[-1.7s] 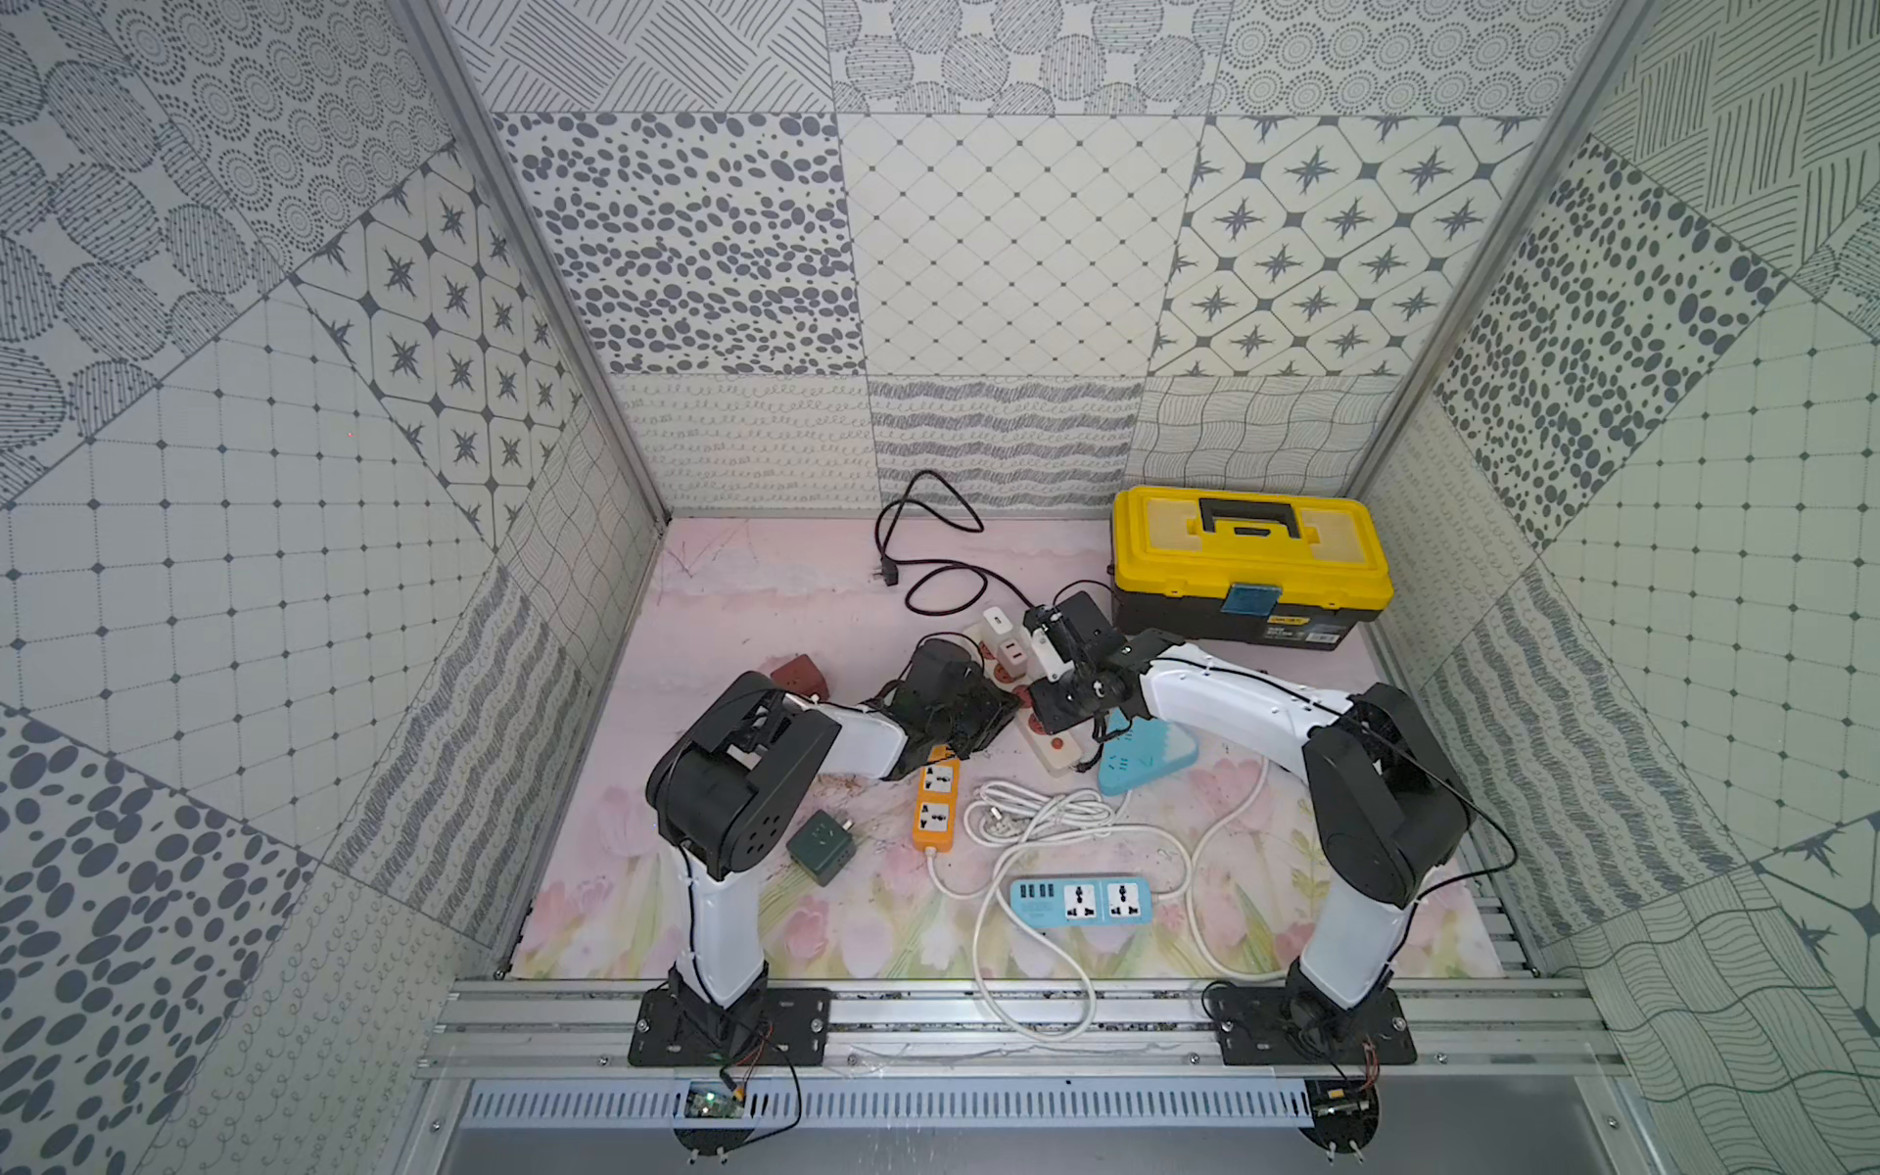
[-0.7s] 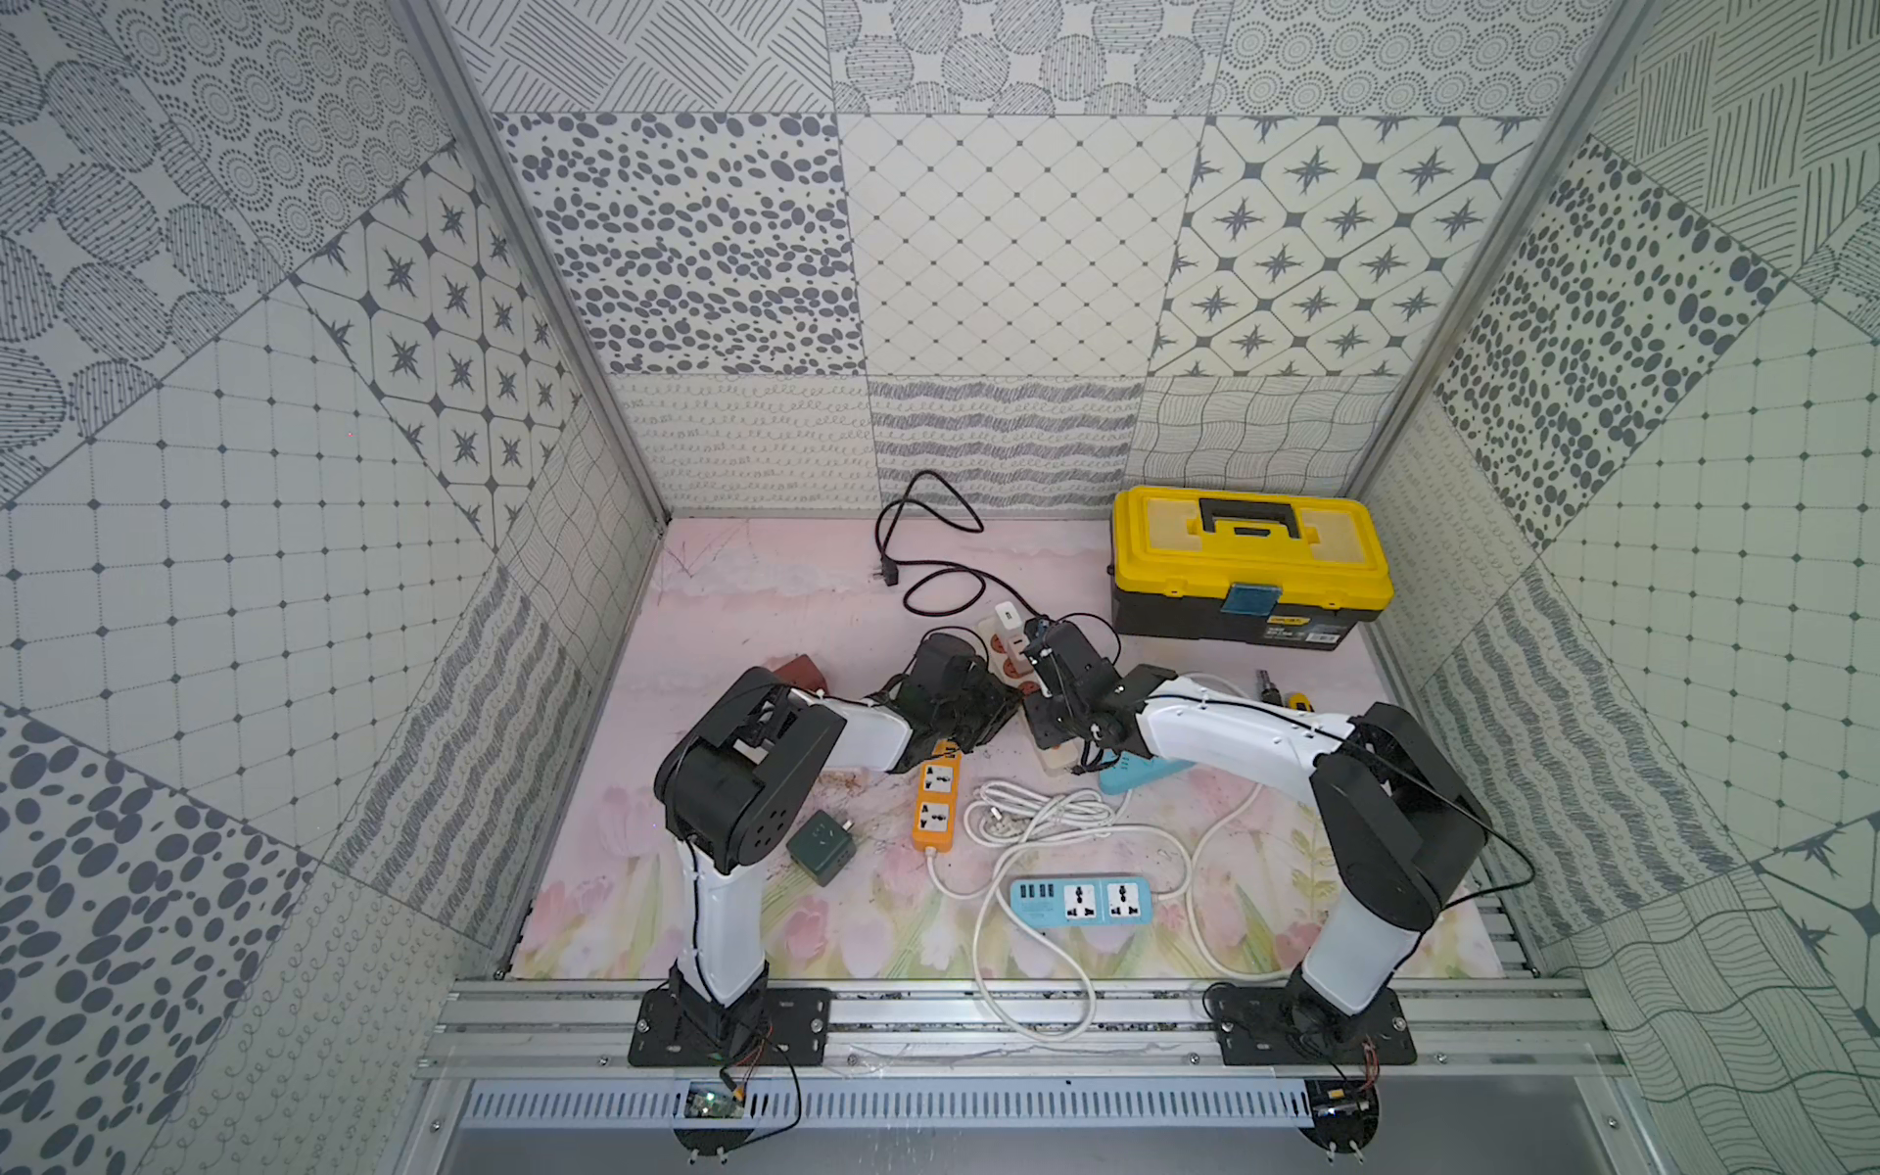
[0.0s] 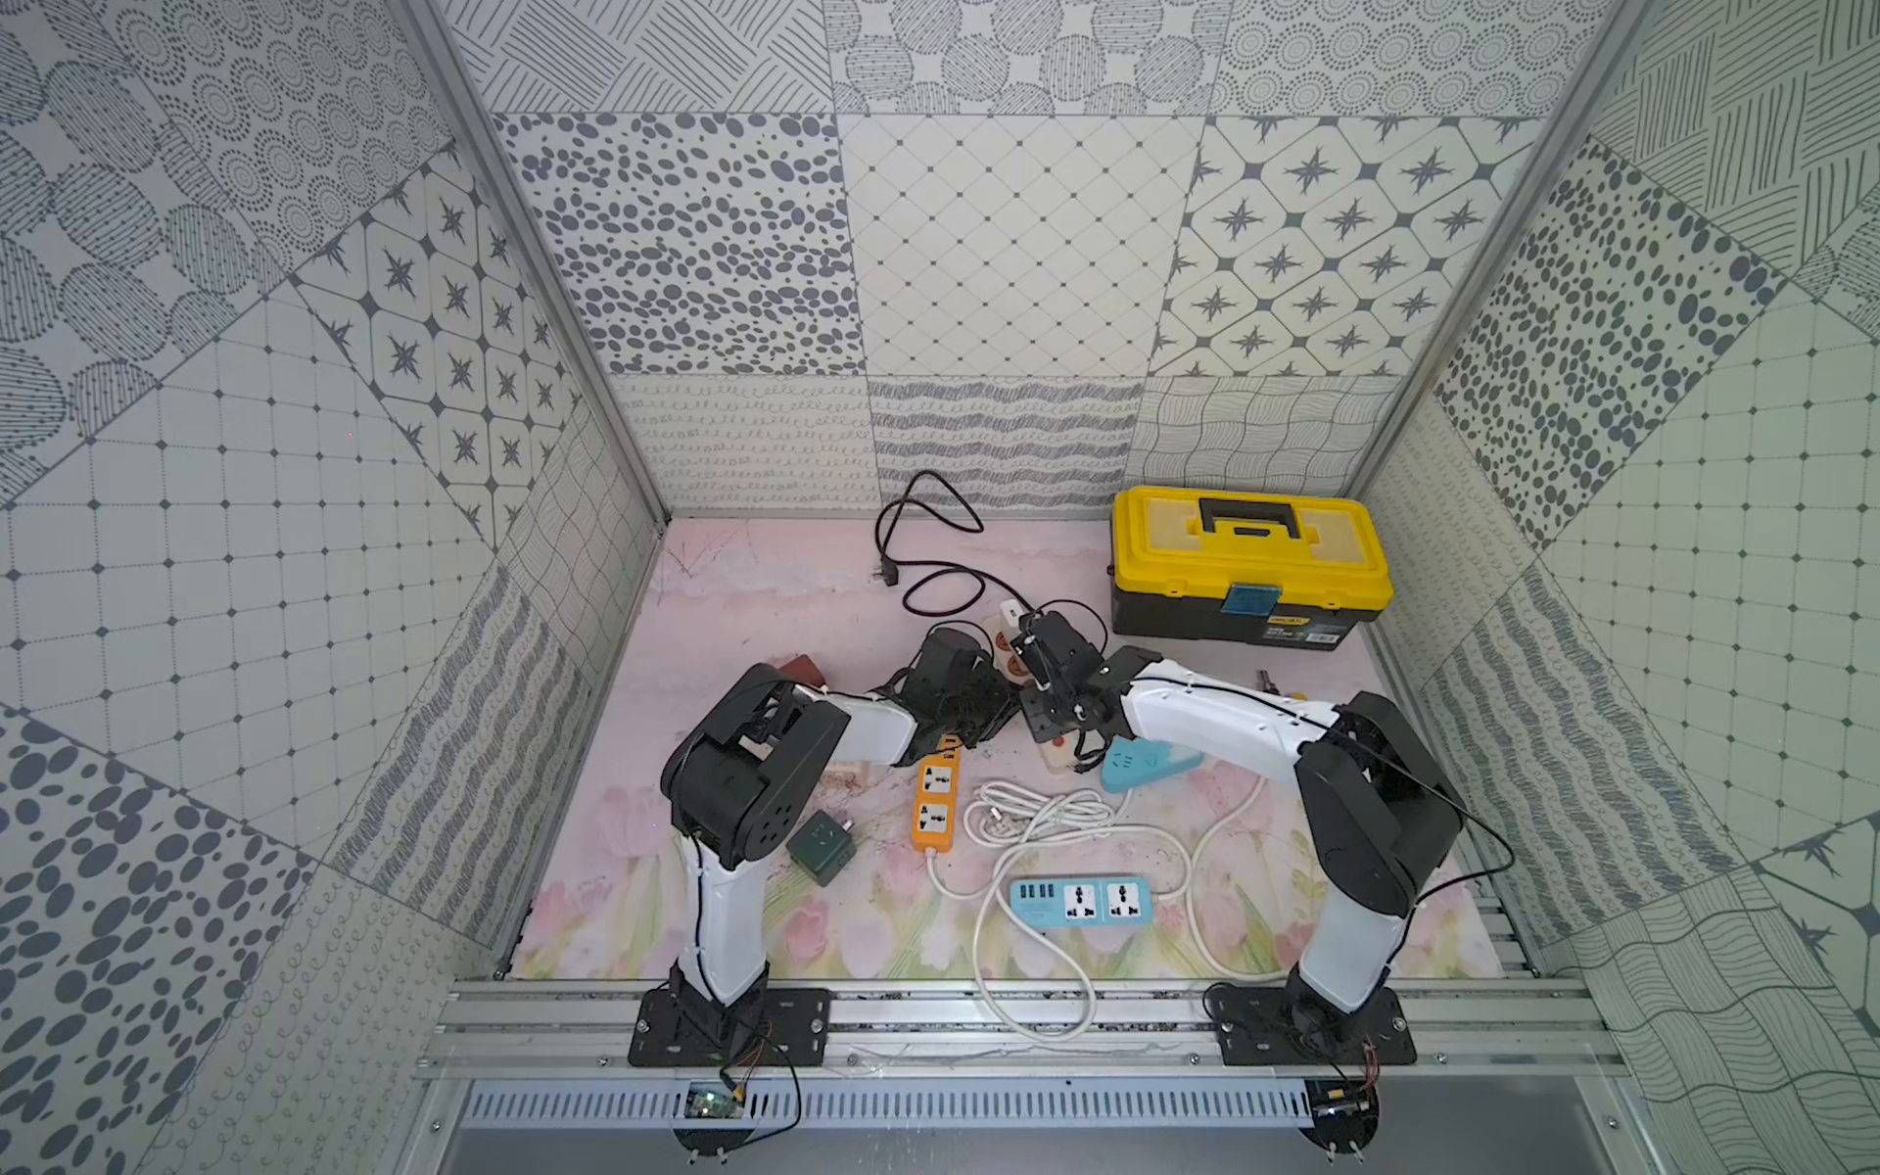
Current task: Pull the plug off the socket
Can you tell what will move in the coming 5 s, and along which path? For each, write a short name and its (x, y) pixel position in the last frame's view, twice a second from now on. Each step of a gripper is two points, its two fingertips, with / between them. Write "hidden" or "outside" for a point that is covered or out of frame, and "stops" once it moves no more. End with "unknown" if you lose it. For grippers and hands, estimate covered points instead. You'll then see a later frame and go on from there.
light blue plug: hidden hidden (1113, 714) (1051, 716) (935, 699) (878, 695) (873, 698) (873, 699) hidden hidden hidden
left gripper: (1025, 690)/(1007, 720) (1027, 690)/(1010, 717) (1022, 686)/(1003, 715) (992, 682)/(967, 722) (933, 697)/(911, 755) (907, 711)/(888, 776) (915, 717)/(894, 777) (945, 712)/(919, 757) (970, 686)/(945, 722) (981, 662)/(959, 693) (988, 660)/(968, 687)
right gripper: (1028, 705)/(1043, 734) (1035, 692)/(1049, 721) (1080, 689)/(1097, 727) (1047, 698)/(1068, 731) (929, 686)/(953, 710) (865, 683)/(891, 699) (902, 676)/(932, 704) (996, 672)/(1021, 708) (1016, 653)/(1036, 686) (1003, 636)/(1024, 667) (1006, 640)/(1026, 669)

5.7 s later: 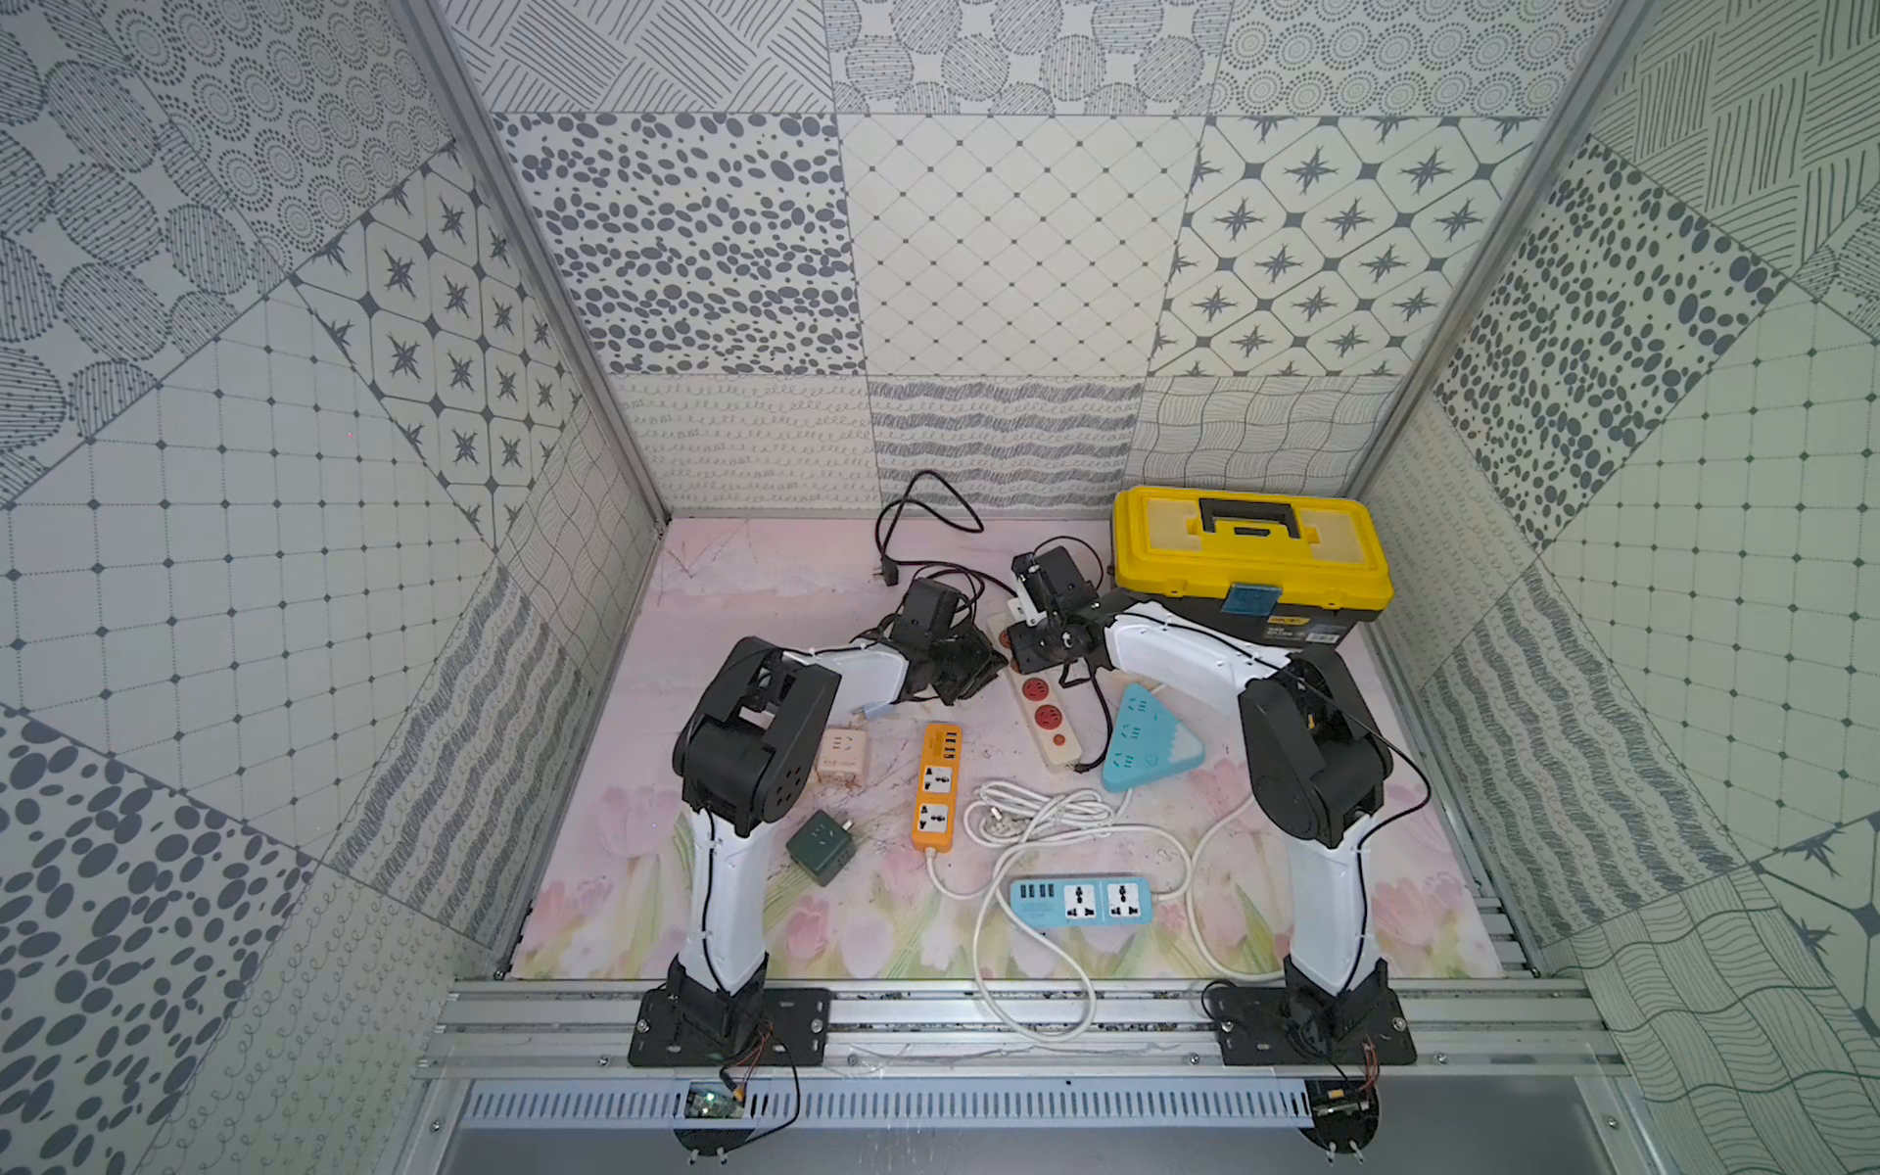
pinkish brown plug: hidden hidden hidden hidden hidden hidden hidden hidden hidden (1046, 698) (931, 705)
left gripper: (1005, 658)/(987, 684) (1011, 652)/(995, 680) (1015, 647)/(999, 677) (1015, 646)/(999, 674) (1015, 646)/(999, 673) (1018, 647)/(1000, 673) (1025, 649)/(1007, 676) (1031, 646)/(1013, 673) (1027, 642)/(1009, 669) (1000, 648)/(980, 679) (916, 684)/(902, 737)
right gripper: (1010, 637)/(1028, 667) (1015, 635)/(1030, 665) (1016, 634)/(1031, 664) (1013, 636)/(1029, 666) (1021, 636)/(1036, 665) (1020, 640)/(1035, 670) (1025, 640)/(1043, 670) (1029, 639)/(1045, 669) (1046, 651)/(1066, 681) (1037, 685)/(1067, 716) (922, 690)/(952, 714)

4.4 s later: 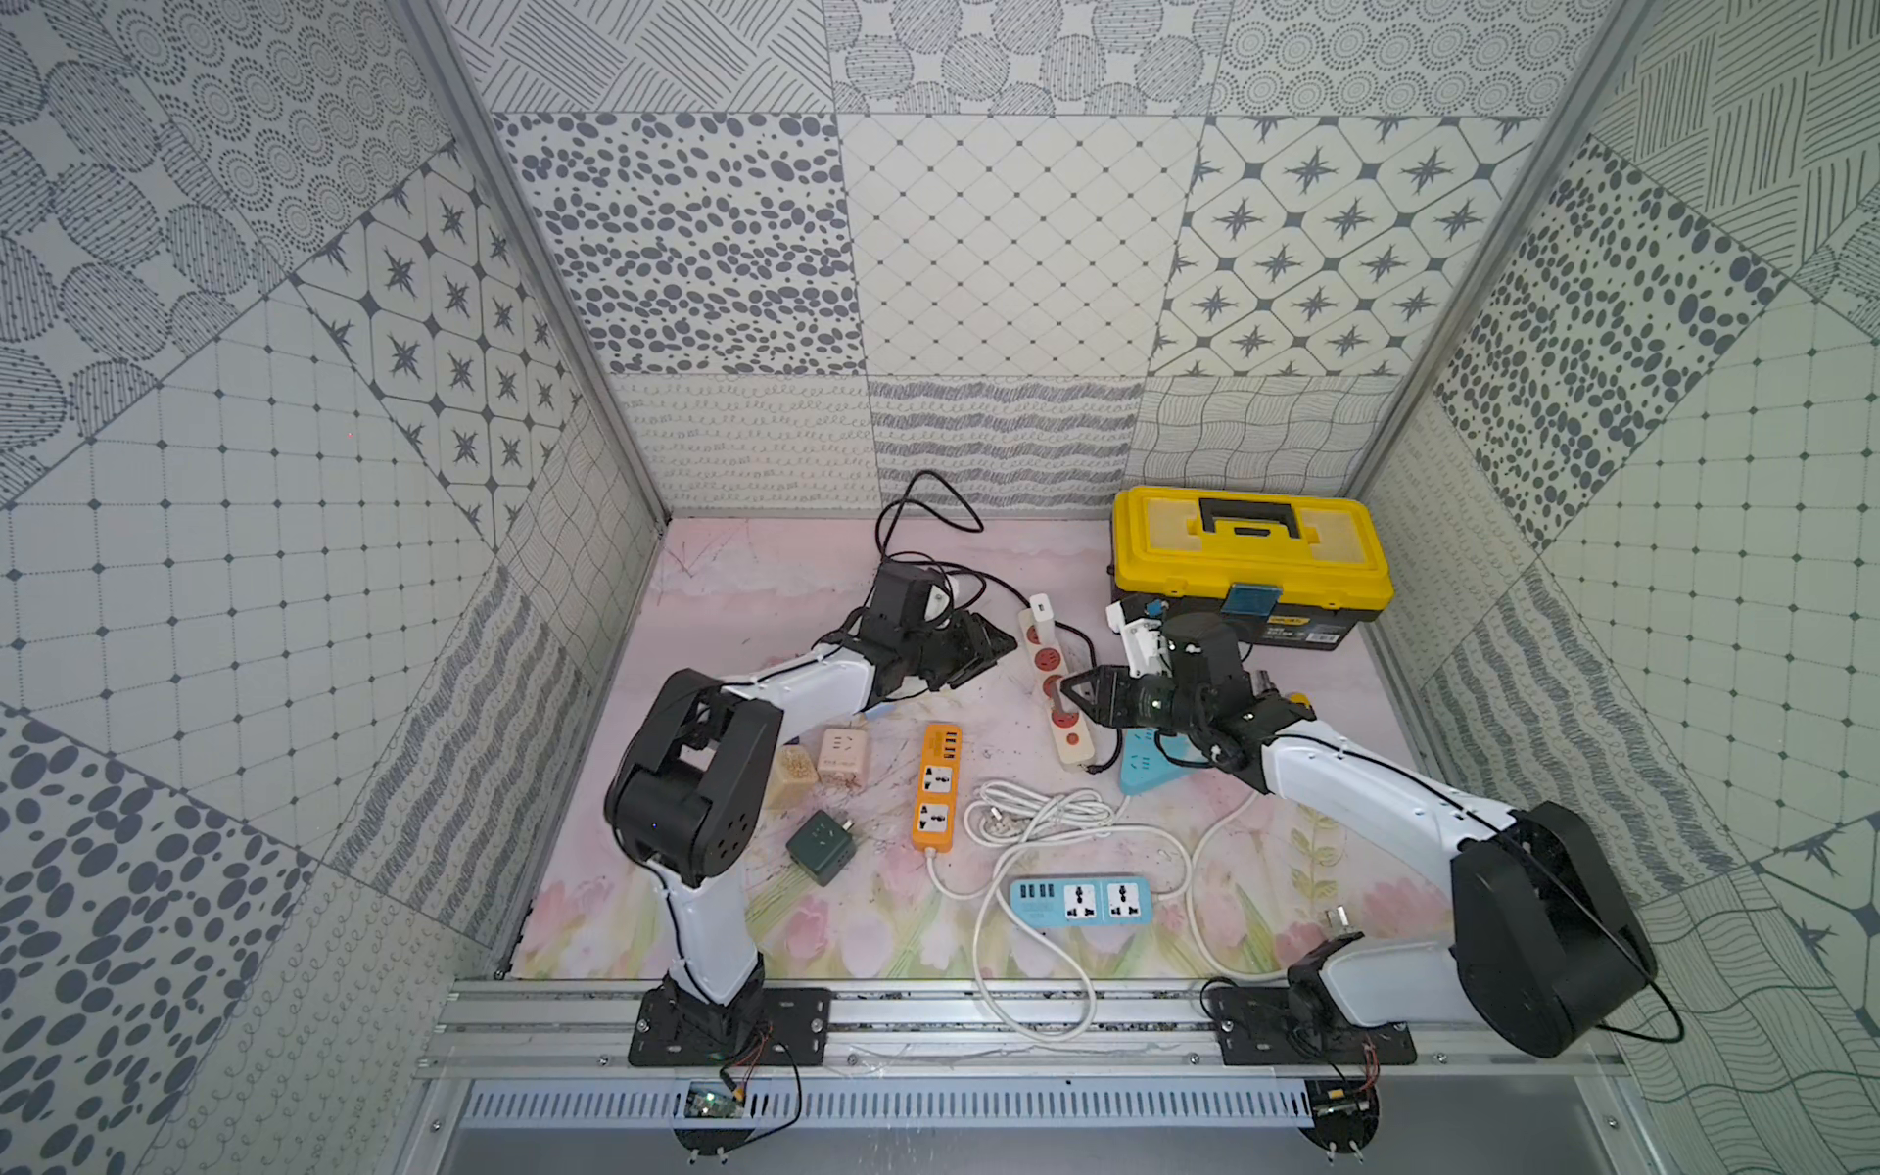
pinkish brown plug: (1069, 696) (954, 704) (898, 731) (895, 744) stops
left gripper: (1016, 640)/(996, 667) (933, 677)/(917, 726) (879, 689)/(874, 756) (874, 693)/(871, 761) (908, 692)/(895, 748) (952, 679)/(925, 720) (969, 670)/(946, 711) (1000, 658)/(976, 696) (1018, 665)/(995, 695) stops
right gripper: (1061, 684)/(1090, 717) (945, 689)/(975, 714) (885, 716)/(912, 737) (887, 720)/(918, 748) (959, 667)/(990, 706) (1010, 602)/(1025, 634) (1013, 604)/(1029, 634) (1017, 616)/(1033, 645) stops

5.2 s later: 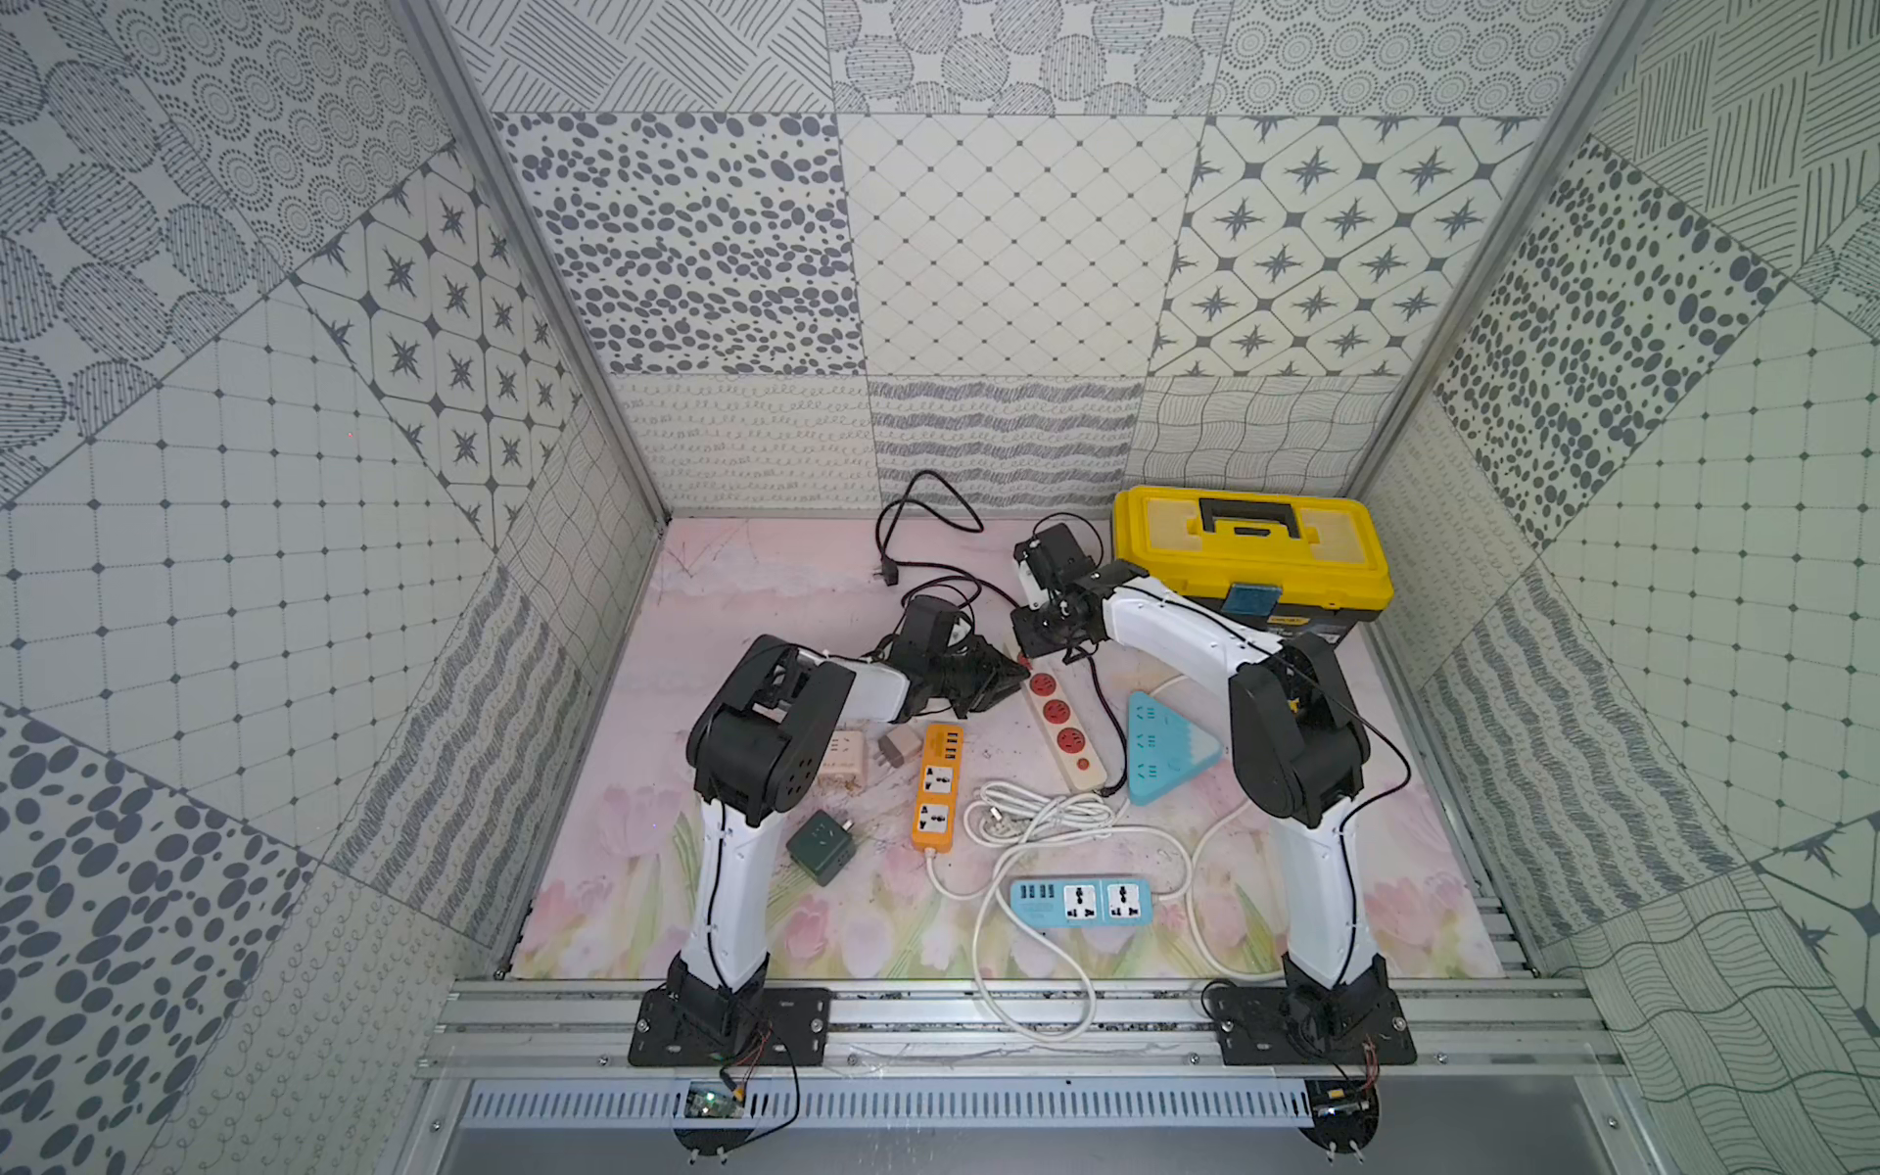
white plug: hidden hidden hidden hidden hidden hidden (1084, 653) (1032, 673) (954, 681) (924, 692) (925, 708)
left gripper: (1028, 670)/(1007, 696) (1028, 669)/(1008, 696) (1028, 667)/(1010, 693) (1028, 667)/(1010, 693) (1028, 667)/(1010, 693) (1027, 666)/(1010, 692) (1010, 654)/(992, 681) (953, 679)/(930, 719) (904, 688)/(891, 744) (875, 687)/(869, 754) (861, 691)/(858, 765)
right gripper: (1014, 623)/(1028, 655) (1004, 627)/(1021, 656) (1012, 621)/(1027, 650) (1008, 622)/(1024, 652) (1008, 603)/(1021, 634) (1009, 588)/(1022, 621) (1072, 639)/(1097, 676) (1029, 662)/(1061, 690) (945, 665)/(977, 686) (915, 662)/(943, 685) (962, 667)/(984, 700)

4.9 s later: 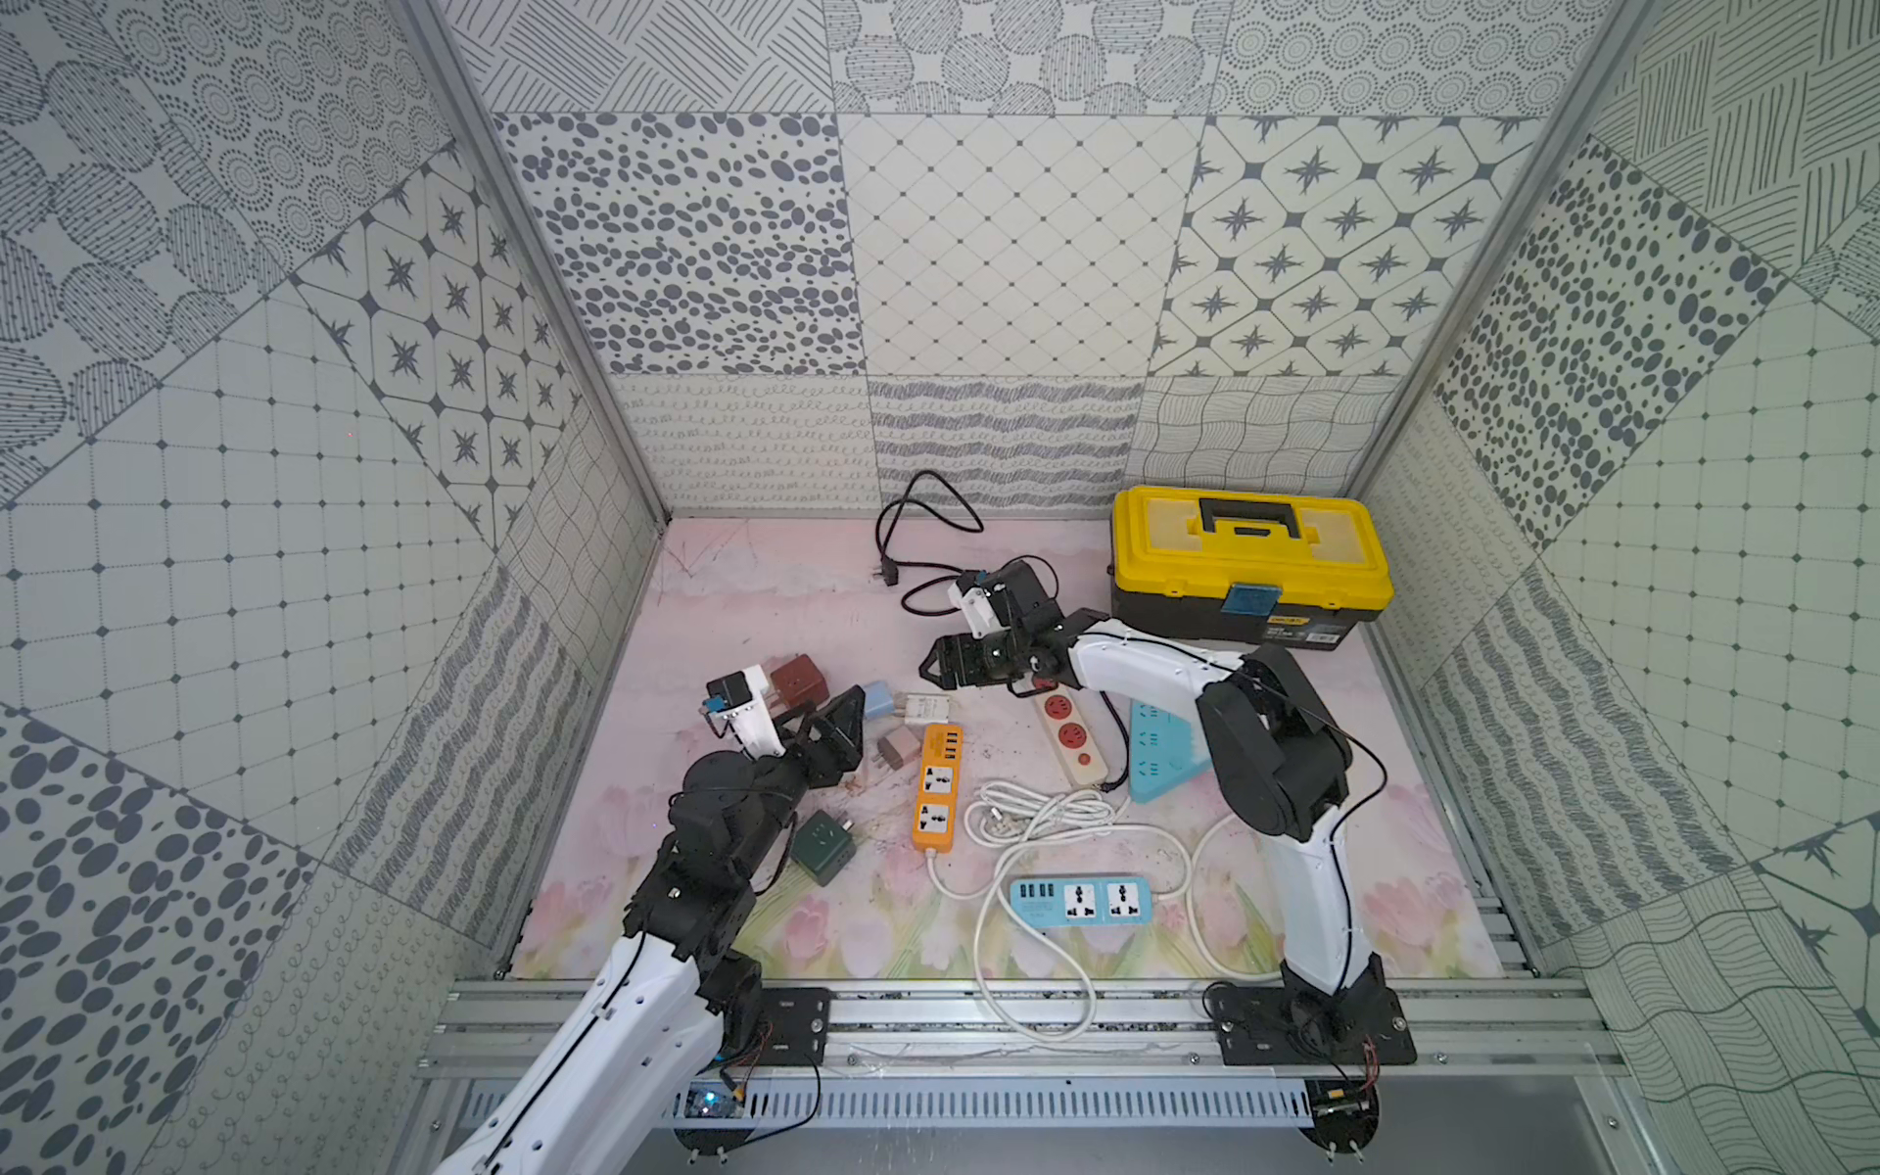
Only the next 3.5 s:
left gripper: (861, 687)/(858, 761) (861, 702)/(858, 775) (866, 705)/(861, 778) (849, 697)/(858, 755) (798, 682)/(841, 701) (782, 679)/(834, 688) stops
right gripper: (920, 664)/(943, 690) (1078, 676)/(1099, 728) (1263, 655)/(1251, 702) (1188, 675)/(1186, 723) (1199, 666)/(1194, 715) (1202, 664)/(1195, 714) (1214, 673)/(1205, 723) (1222, 673)/(1210, 726)

